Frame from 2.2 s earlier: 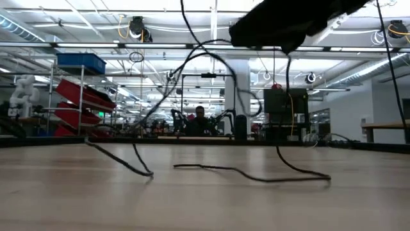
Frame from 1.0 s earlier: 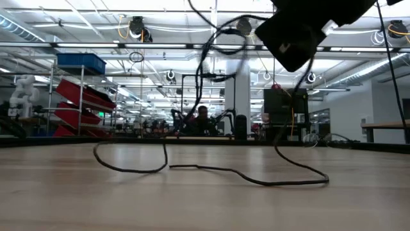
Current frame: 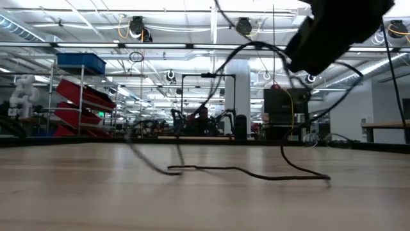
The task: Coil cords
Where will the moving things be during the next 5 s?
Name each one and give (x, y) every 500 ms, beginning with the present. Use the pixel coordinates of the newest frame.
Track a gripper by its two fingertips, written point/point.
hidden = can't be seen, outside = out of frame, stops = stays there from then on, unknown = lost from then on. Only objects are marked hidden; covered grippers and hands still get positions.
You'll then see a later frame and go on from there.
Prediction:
black cord: (256, 109) (314, 125) (314, 138) (314, 132) (224, 128) (219, 127) (215, 125) (238, 121) (261, 116) (274, 118) (352, 101)
right gripper: (285, 51)/(290, 68) (332, 115)/(339, 118) (358, 126)/(365, 130) (368, 128)/(374, 132) (290, 30)/(293, 34) (230, 48)/(234, 54) (169, 65)/(175, 74) (209, 36)/(214, 44) (249, 7)/(254, 13) outside outside

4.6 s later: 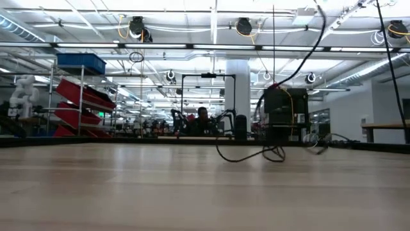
black cord: (275, 119) (372, 96) (334, 106) (275, 103) (235, 105) (268, 117) (270, 119) (242, 108) (236, 104) (233, 105) (226, 112)

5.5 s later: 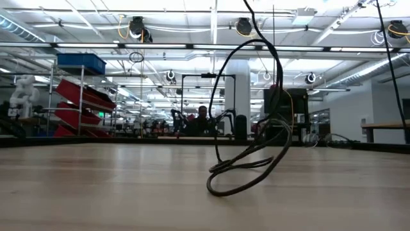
black cord: (253, 119) (250, 116) (238, 119) (309, 100) (272, 99) (236, 110) (298, 139) (296, 129) (287, 131) (285, 129) (285, 127)
right gripper: outside outside outside outside outside outside outside outside outside (209, 38)/(222, 53) (199, 33)/(209, 44)

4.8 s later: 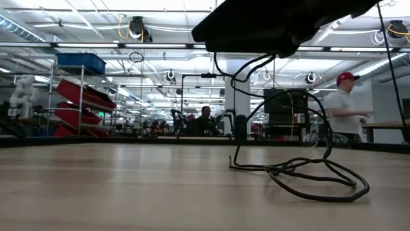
black cord: (285, 128) (285, 125) (298, 132) (320, 125) (343, 141) (242, 77) (197, 89) (175, 102) (189, 115) (202, 129) (173, 134)
right gripper: (193, 35)/(207, 47) (209, 31)/(213, 40) outside outside outside outside outside outside outside outside outside

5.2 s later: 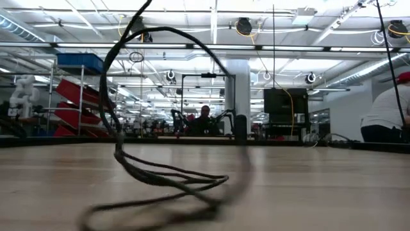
black cord: (160, 135) (121, 141) (117, 141) (118, 141) (129, 140) (179, 138) (267, 138) (255, 137) (250, 132) stops
right gripper: outside outside outside (149, 1)/(156, 5) (179, 20)/(184, 29) (225, 51)/(231, 59) outside outside (275, 32)/(279, 38) (179, 1)/(183, 8) (178, 20)/(185, 28)

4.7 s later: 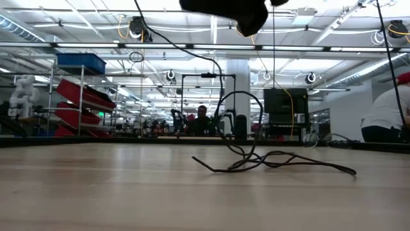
black cord: (247, 132) (247, 132) (247, 132) (247, 132) (290, 103) (333, 74) (298, 79) (299, 90) (310, 98) (324, 91) (301, 103)
right gripper: (179, 1)/(183, 8) (177, 37)/(187, 46) (184, 54)/(193, 60) (191, 61)/(195, 66) outside outside outside outside outside outside outside

